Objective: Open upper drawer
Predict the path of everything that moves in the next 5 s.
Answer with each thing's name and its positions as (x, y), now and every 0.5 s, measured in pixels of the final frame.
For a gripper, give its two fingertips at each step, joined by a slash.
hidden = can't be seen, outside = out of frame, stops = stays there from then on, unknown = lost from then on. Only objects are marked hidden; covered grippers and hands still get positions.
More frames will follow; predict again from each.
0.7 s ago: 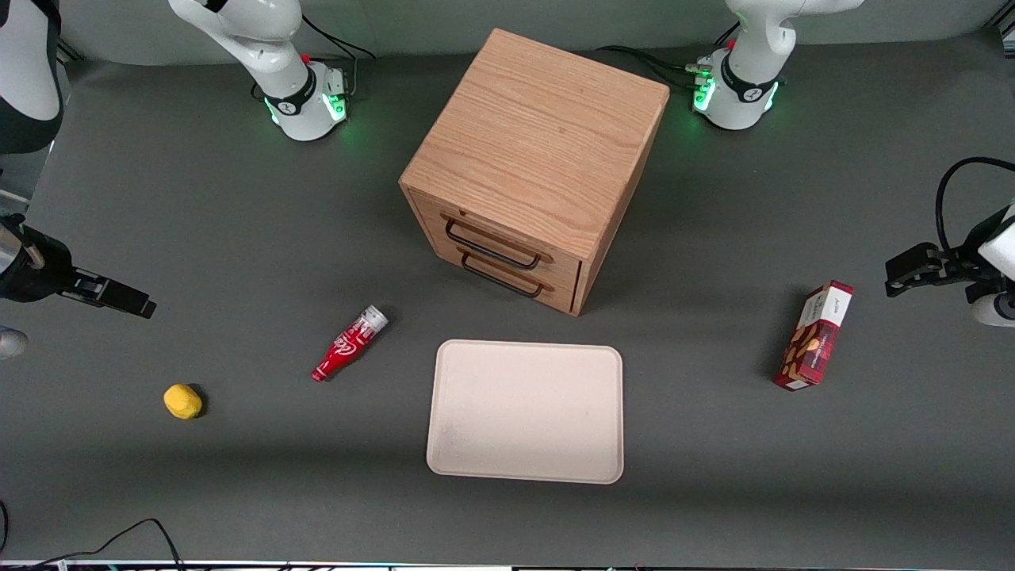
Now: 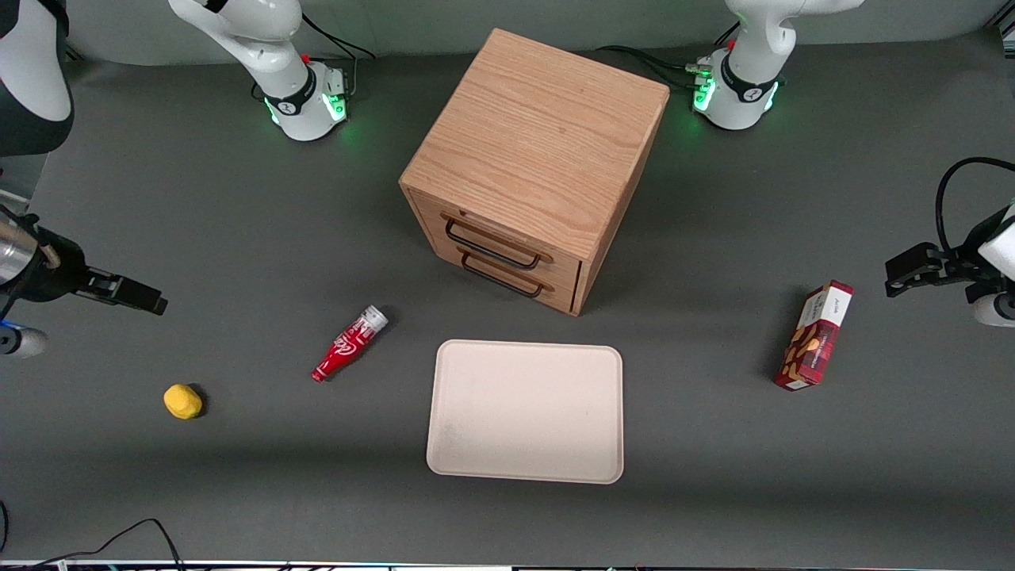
wooden upper drawer with black handle: (522, 181) (522, 181) (522, 181) (522, 181) (522, 181) (522, 181) (521, 182) (517, 191) (513, 200) (504, 219) (487, 253)
gripper: (105, 295)/(161, 309) (157, 279)/(218, 275) (247, 264)/(304, 238) (353, 245)/(399, 206) (398, 274)/(433, 229) (440, 287)/(471, 243) (465, 282)/(493, 237) (467, 296)/(494, 252) (458, 314)/(484, 271) (434, 343)/(461, 299) (407, 379)/(437, 334)

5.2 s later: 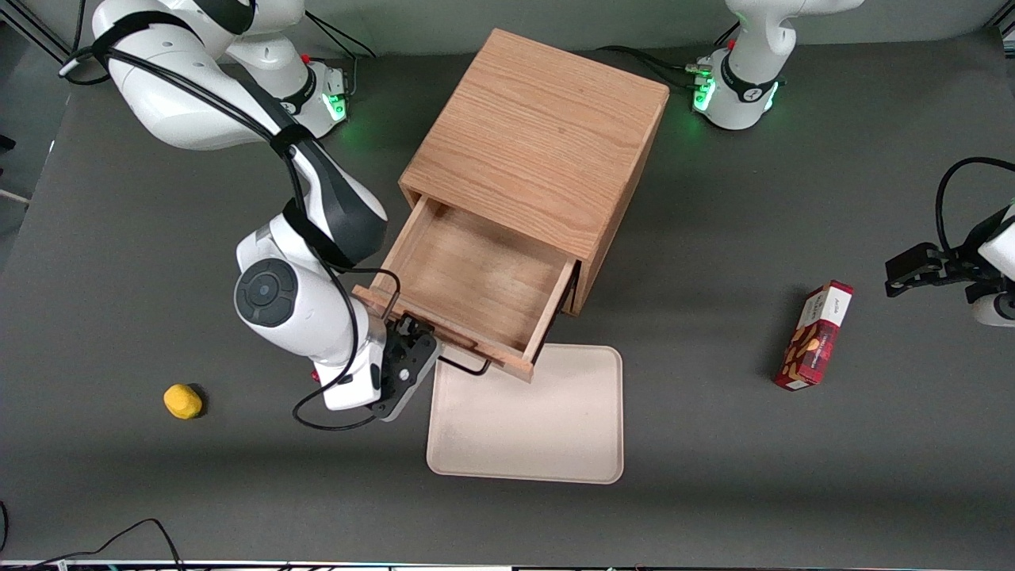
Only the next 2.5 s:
wooden upper drawer with black handle: (481, 266) (469, 290) stops
gripper: (398, 398)/(430, 353) (379, 423)/(414, 378) (385, 415)/(422, 373) (358, 399)/(399, 359) (261, 345)/(319, 330) (144, 296)/(204, 307)

